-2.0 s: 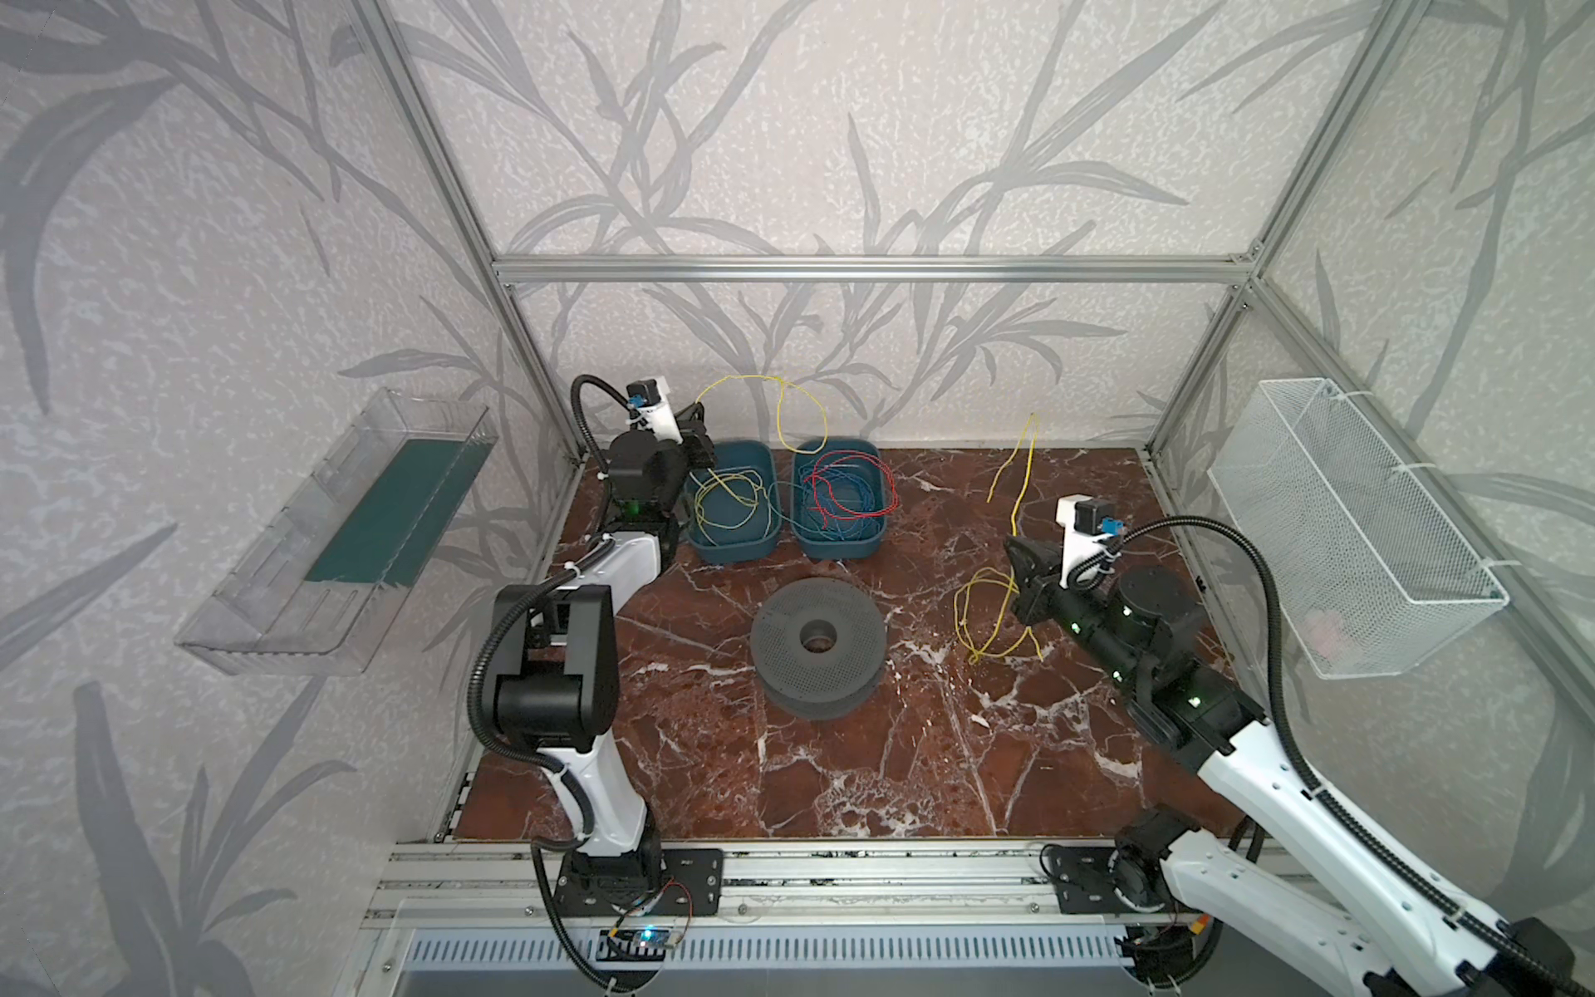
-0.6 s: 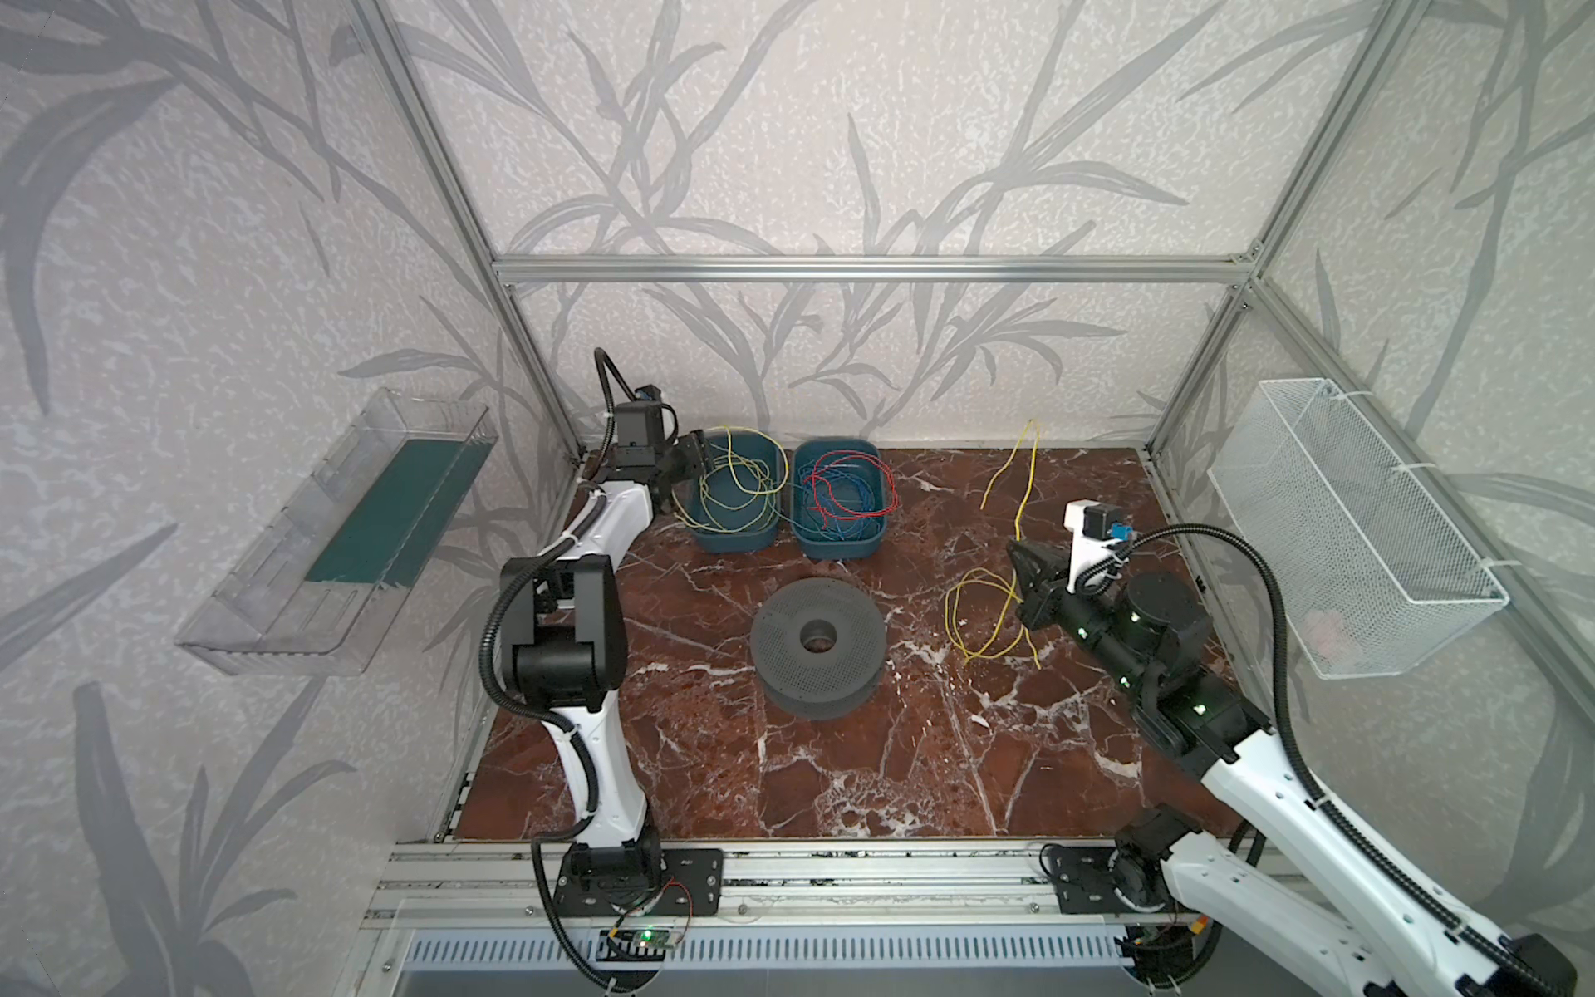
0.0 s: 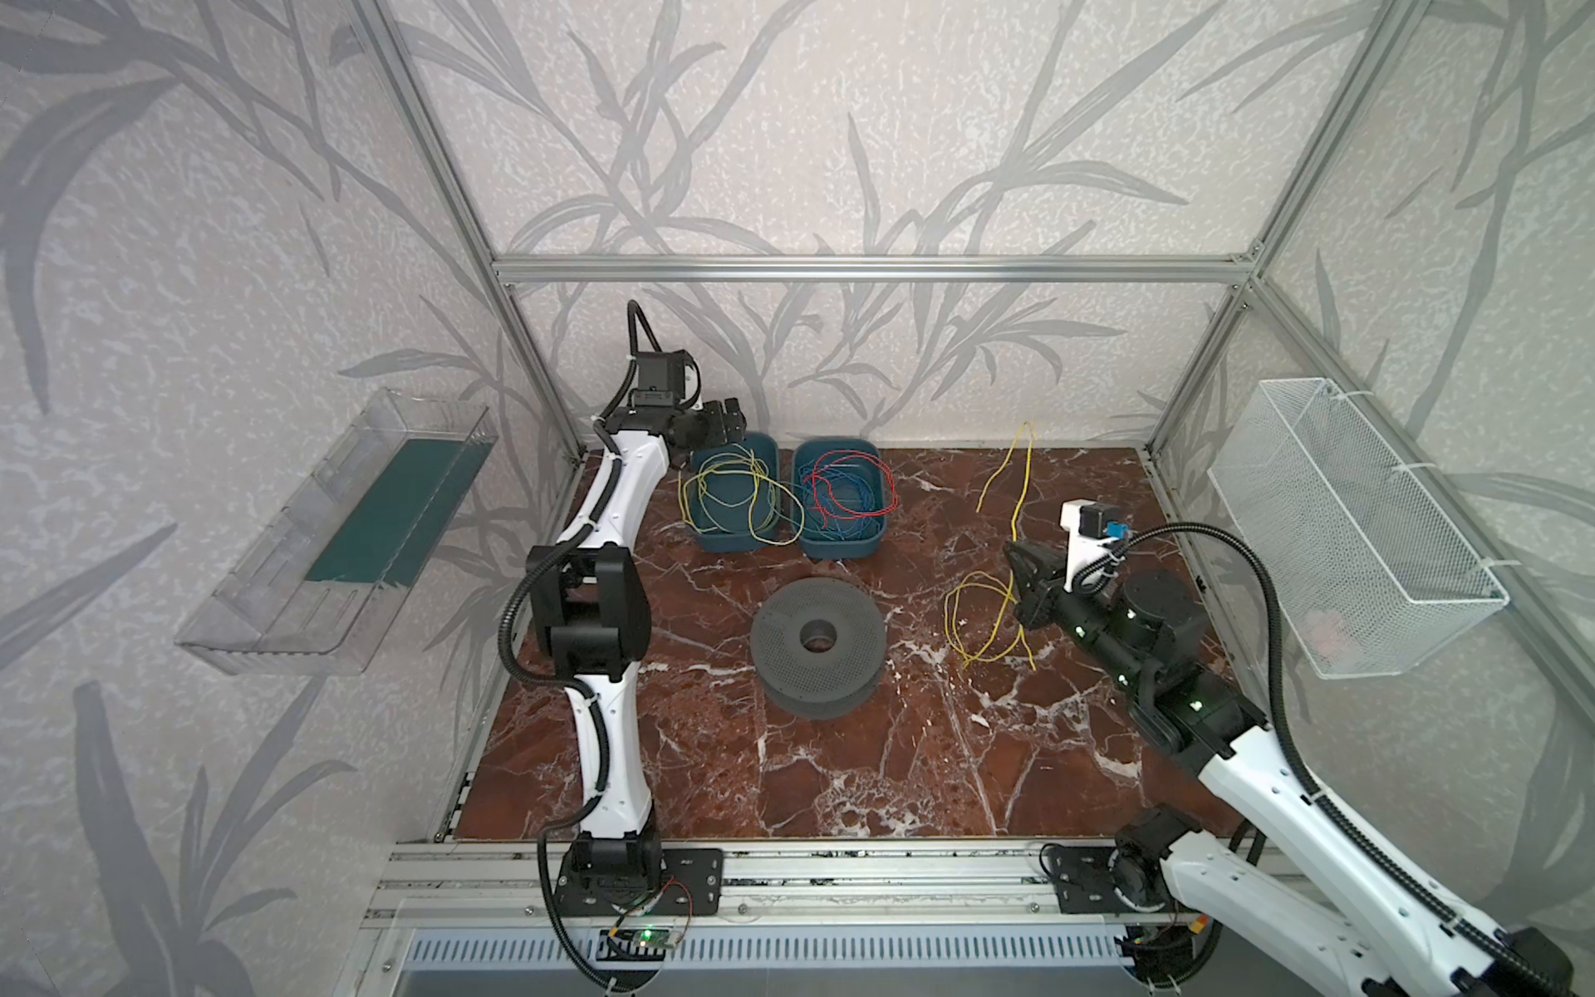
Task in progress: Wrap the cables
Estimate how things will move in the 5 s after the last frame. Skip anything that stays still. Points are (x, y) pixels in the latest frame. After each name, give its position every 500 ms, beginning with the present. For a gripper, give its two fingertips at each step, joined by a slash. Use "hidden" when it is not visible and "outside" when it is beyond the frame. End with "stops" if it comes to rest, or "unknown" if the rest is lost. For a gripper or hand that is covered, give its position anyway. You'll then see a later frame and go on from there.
long yellow cable: (994, 578) (986, 581) (964, 580) (945, 584) (939, 601) (932, 590) (921, 539) (930, 545) (936, 549) (938, 551) (930, 525)
left gripper: (740, 404)/(745, 429) (727, 369)/(733, 405) (778, 411)/(780, 445) (856, 480)/(853, 503) (899, 484)/(892, 501) (899, 482)/(893, 496) (867, 468)/(864, 478) (864, 478)/(862, 488) (863, 486)/(861, 496) (866, 489)/(863, 498) (812, 459)/(812, 470)
right gripper: (1009, 543)/(1004, 551) (999, 540)/(994, 548) (983, 546)/(978, 553) (969, 558)/(965, 566) (965, 568)/(962, 576) (969, 566)/(966, 576) (987, 559)/(985, 580) (1035, 560)/(1036, 588) (1045, 564)/(1055, 601) (1017, 564)/(1029, 608) (1043, 557)/(1043, 592)

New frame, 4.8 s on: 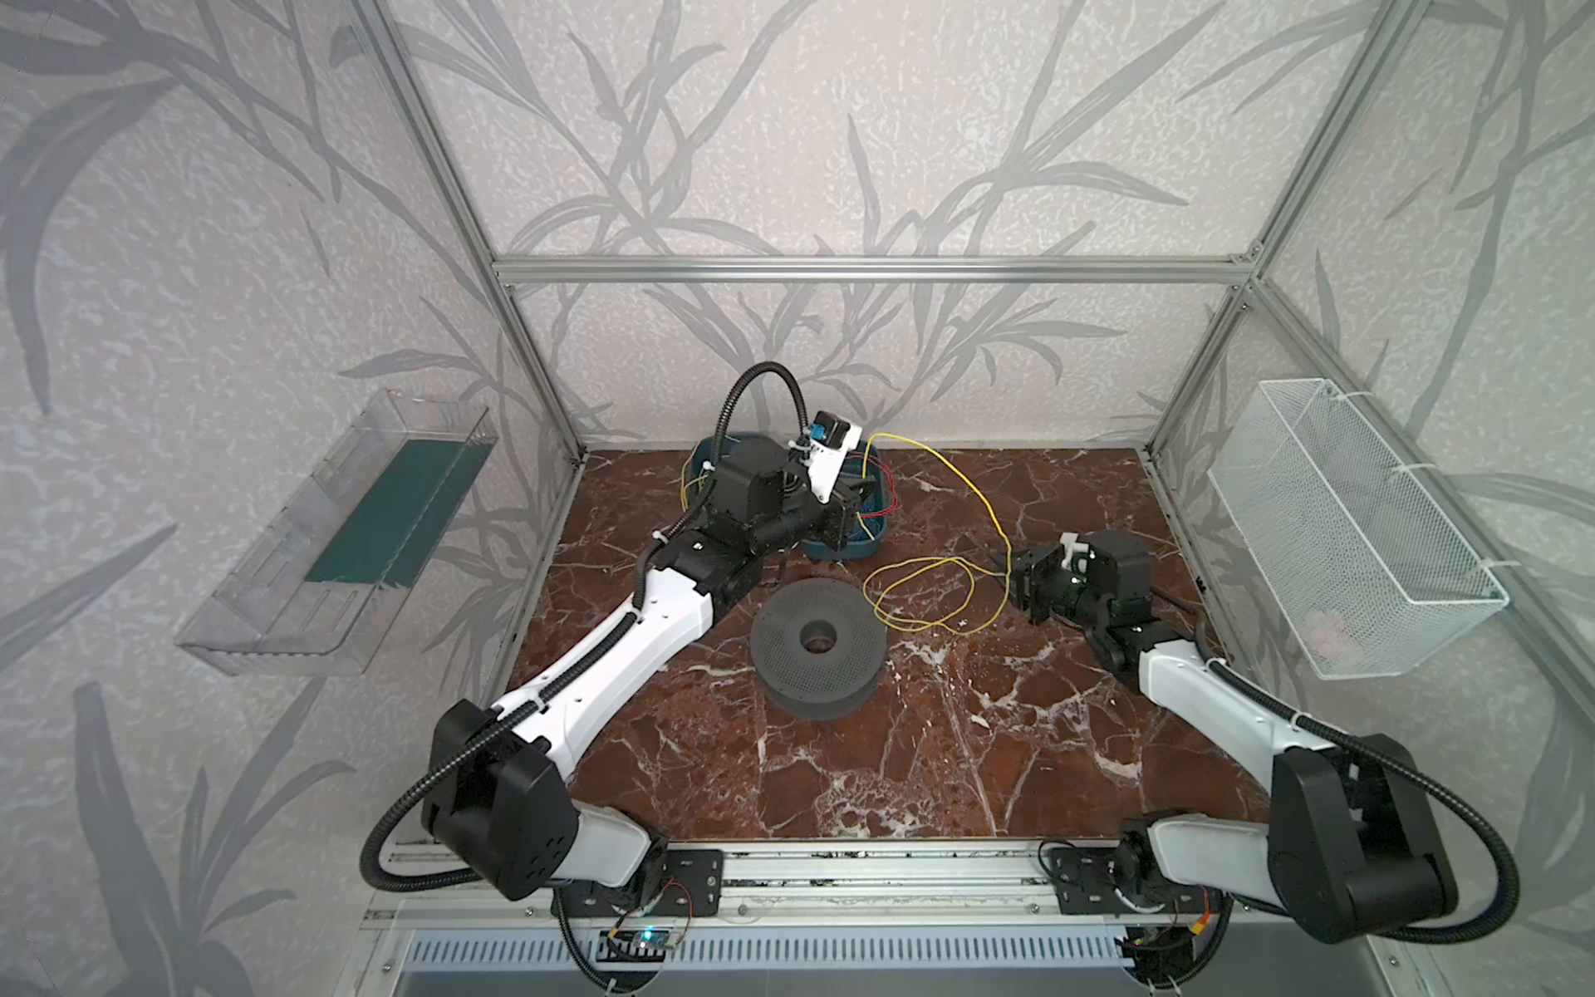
long yellow cable: (940, 551) (916, 485) (847, 451) (778, 484) (788, 456) (805, 474) (853, 508) (881, 554) (858, 543) (867, 547) (882, 573)
left gripper: (867, 489)/(865, 498) (730, 414)/(732, 427) (553, 364)/(558, 379) (491, 364)/(493, 376) (628, 381)/(631, 394) (701, 349)/(700, 360) (790, 345)/(789, 355) (840, 369)/(840, 378) (850, 381)/(850, 391) (846, 387)/(846, 397) (783, 447)/(783, 457)
right gripper: (1017, 558)/(1017, 601) (1082, 555)/(1082, 579) (1139, 576)/(1139, 588) (1129, 616)/(1131, 636) (1042, 573)/(1059, 611) (1008, 532)/(1018, 561) (967, 529)/(970, 562) (936, 547)/(941, 585) (909, 563)/(927, 598) (892, 573)/(896, 608) (927, 534)/(928, 548)

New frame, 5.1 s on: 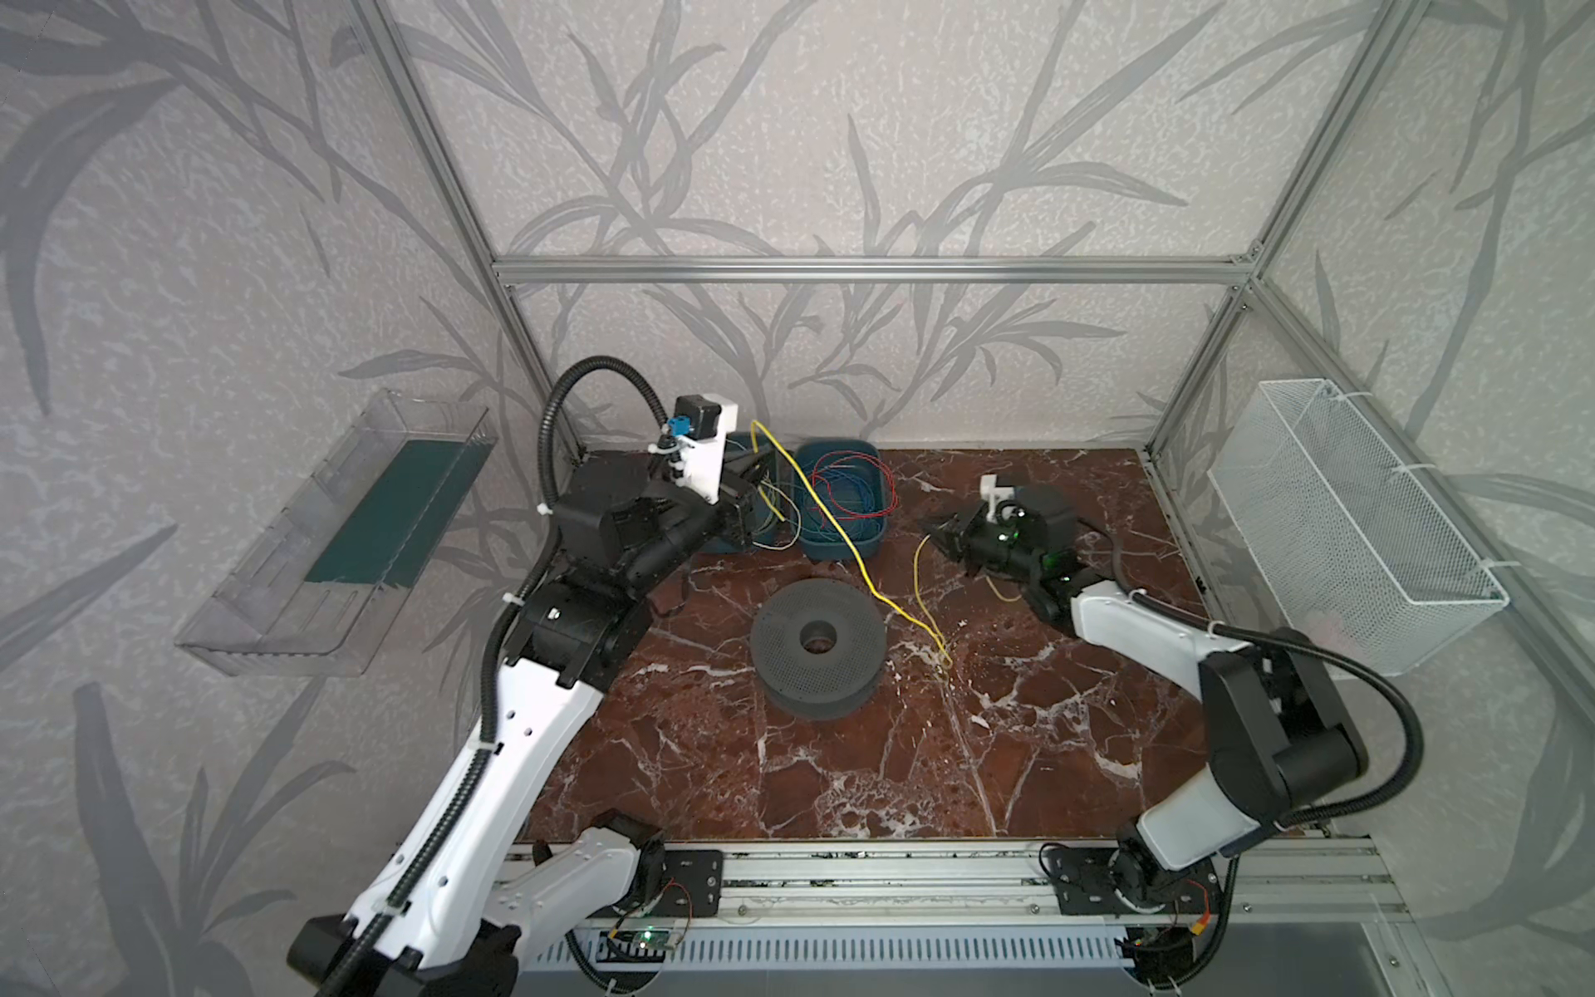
long yellow cable: (885, 578) (866, 592) (846, 605) (847, 646) (899, 635) (947, 609) (965, 554) (947, 563) (937, 636) (903, 673) (885, 687)
left gripper: (770, 459)/(770, 469) (705, 517)/(707, 527) (640, 576)/(644, 586) (606, 603)/(613, 618) (672, 622)/(675, 635) (724, 640)/(725, 652) (722, 636)/(728, 648) (664, 562)/(697, 583) (685, 497)/(746, 547) (919, 493)/(905, 524) (937, 498)/(928, 515)
right gripper: (935, 526)/(935, 536) (968, 520)/(968, 530) (1002, 514)/(1002, 524) (1002, 508)/(1002, 518) (996, 455)/(996, 465) (1005, 404)/(1004, 414) (1035, 377)/(1032, 389) (1030, 387)/(1027, 399) (994, 417)/(992, 429) (942, 445)/(942, 456) (938, 459)/(938, 474)

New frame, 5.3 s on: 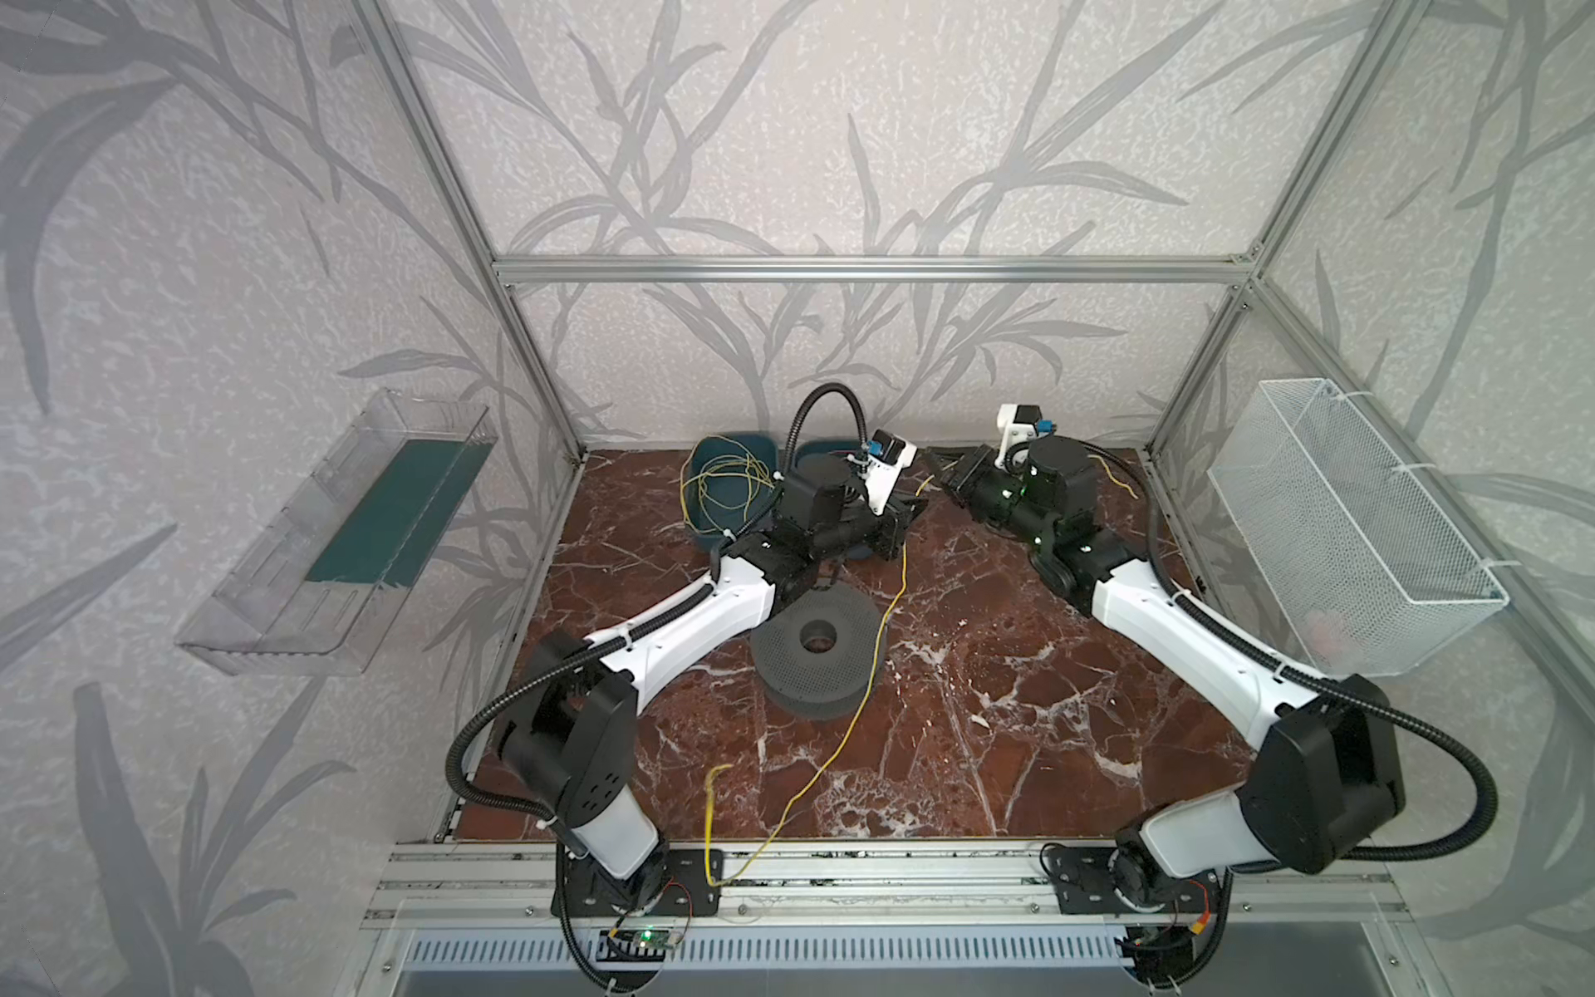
long yellow cable: (867, 678) (860, 644) (851, 635) (845, 639) (852, 649) (857, 653) (853, 633) (805, 616) (754, 605) (796, 607) (859, 604)
left gripper: (922, 501)/(917, 511) (885, 489)/(881, 499) (863, 480)/(861, 490) (860, 476)/(857, 486) (863, 483)/(861, 493) (865, 488)/(862, 498) (841, 487)/(838, 497) (779, 469)/(778, 480) (717, 453)/(717, 466) (760, 448)/(760, 460) (827, 438)/(827, 448)
right gripper: (942, 459)/(942, 479) (976, 462)/(986, 492) (999, 456)/(1016, 502) (1011, 430)/(1031, 489) (1010, 397)/(1019, 450) (1003, 389)/(1008, 409) (1042, 429)/(1045, 439) (1080, 470)/(1083, 480) (1107, 500)/(1109, 510) (1070, 497)/(1077, 512) (1024, 495)/(1036, 518)

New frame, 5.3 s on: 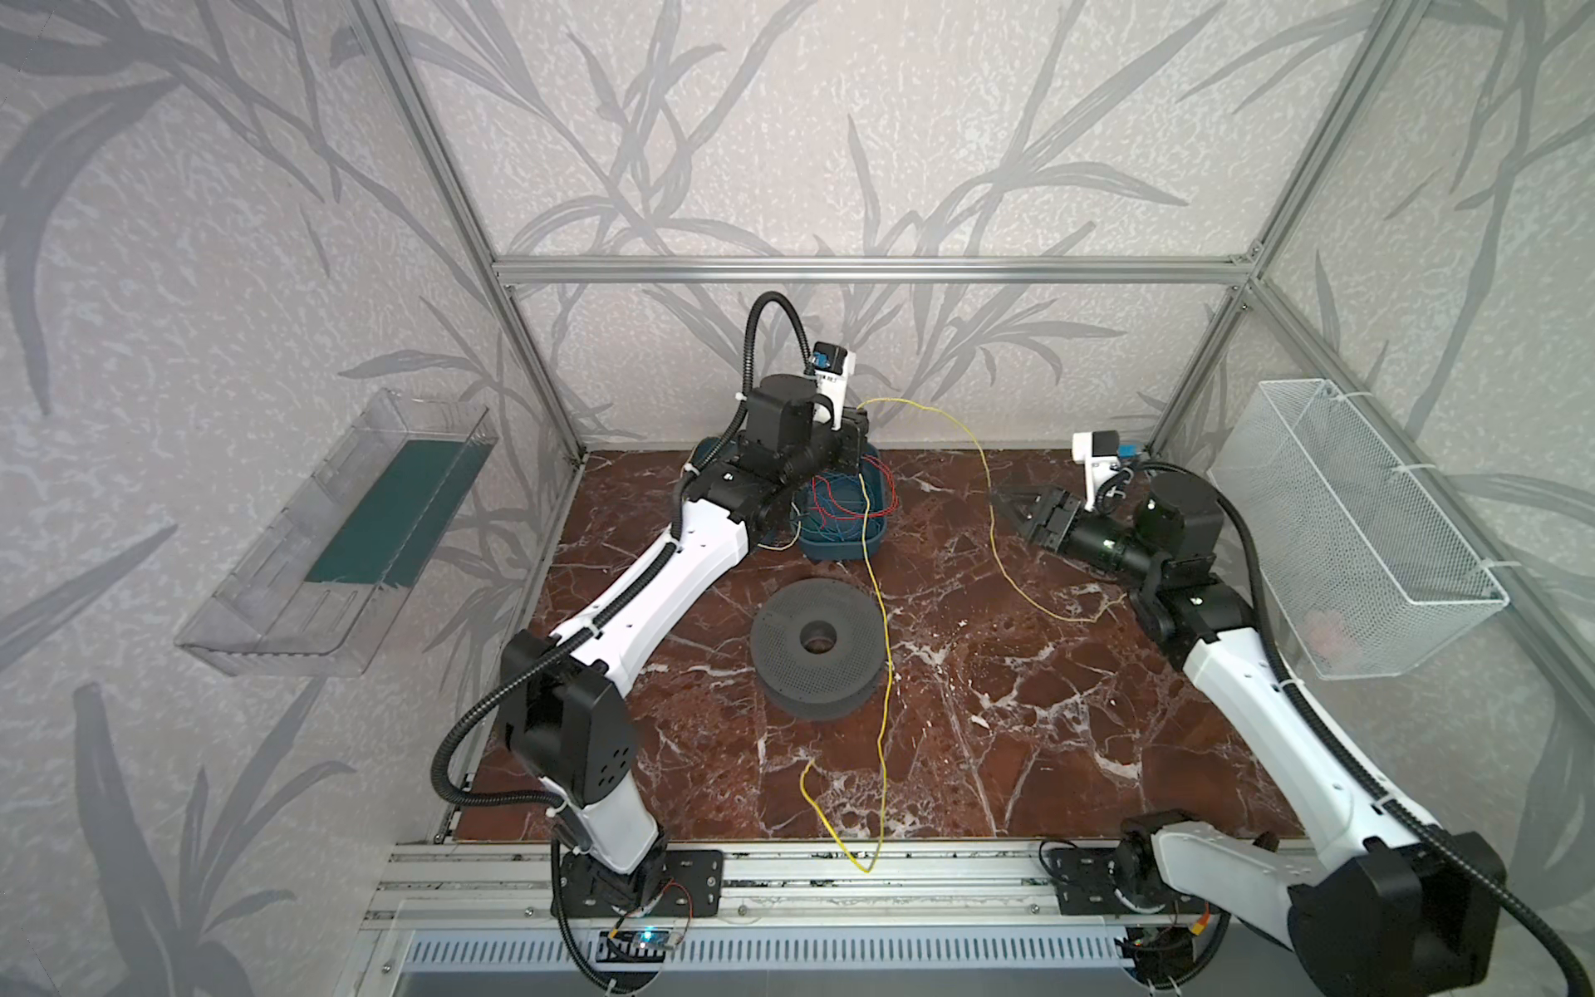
long yellow cable: (897, 603) (895, 593) (895, 601) (919, 584) (949, 558) (952, 556) (952, 558) (952, 556) (952, 558) (953, 560) (968, 544)
dark grey spool: (817, 646) (817, 646) (817, 646) (817, 646) (817, 646) (817, 646) (817, 646) (817, 646) (818, 645) (817, 634) (787, 616)
left gripper: (867, 431)/(867, 441) (884, 404)/(882, 416) (893, 395)/(887, 415) (842, 446)/(833, 488) (753, 537)/(754, 573) (765, 613)/(758, 646) (769, 615)/(760, 648) (763, 641)/(758, 663) (775, 639)/(768, 660) (776, 621)/(769, 643) (764, 594)/(762, 616)
right gripper: (997, 494)/(1012, 521) (912, 572)/(925, 596) (893, 595)/(897, 603) (915, 574)/(918, 581) (943, 548)/(946, 555) (947, 546)/(950, 553) (949, 548)/(952, 555) (950, 548)/(952, 556) (950, 549)/(952, 556) (950, 550)/(952, 558) (961, 541)/(964, 548)

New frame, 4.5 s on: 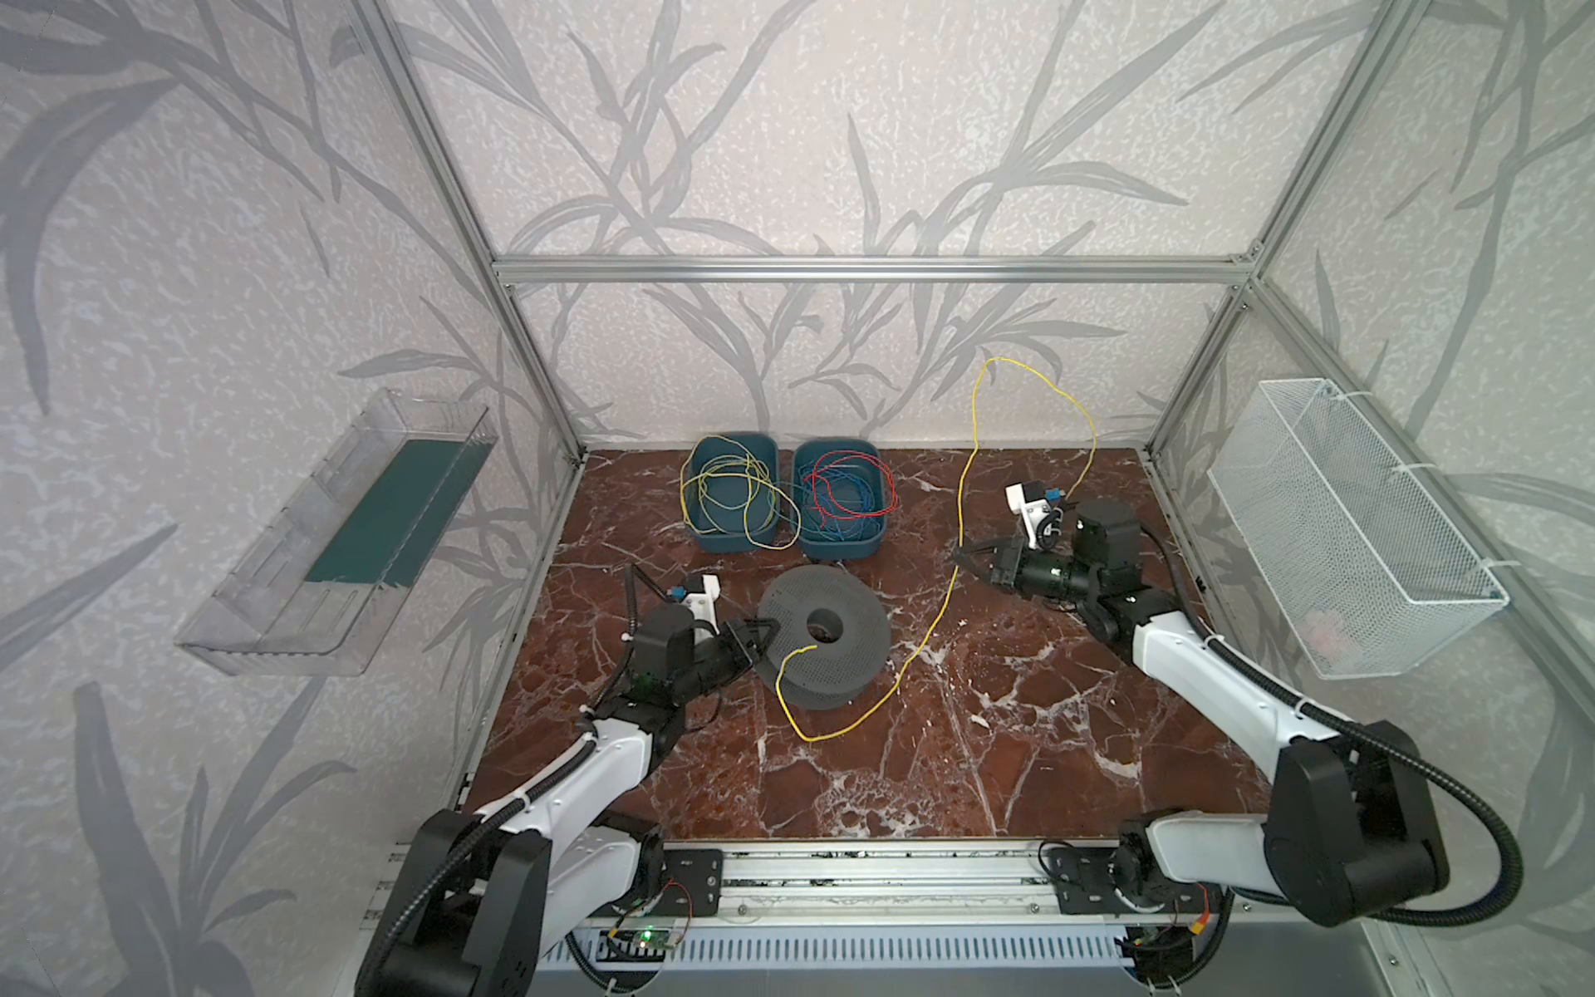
long yellow cable: (952, 561) (966, 546) (988, 533) (1004, 527) stops
dark grey spool: (820, 636) (786, 616) stops
left gripper: (778, 623)/(770, 646) (761, 594)/(759, 616) (789, 598)/(782, 617) (800, 602)/(784, 614) (802, 603)/(785, 613) (802, 605)/(783, 615) (803, 608)/(779, 618) (805, 608)/(777, 618) (807, 608)/(775, 618) (809, 595)/(775, 604) (820, 583)/(787, 601)
right gripper: (950, 551)/(952, 558) (959, 542)/(961, 549) (982, 537)/(985, 544) (997, 538)/(999, 546) stops

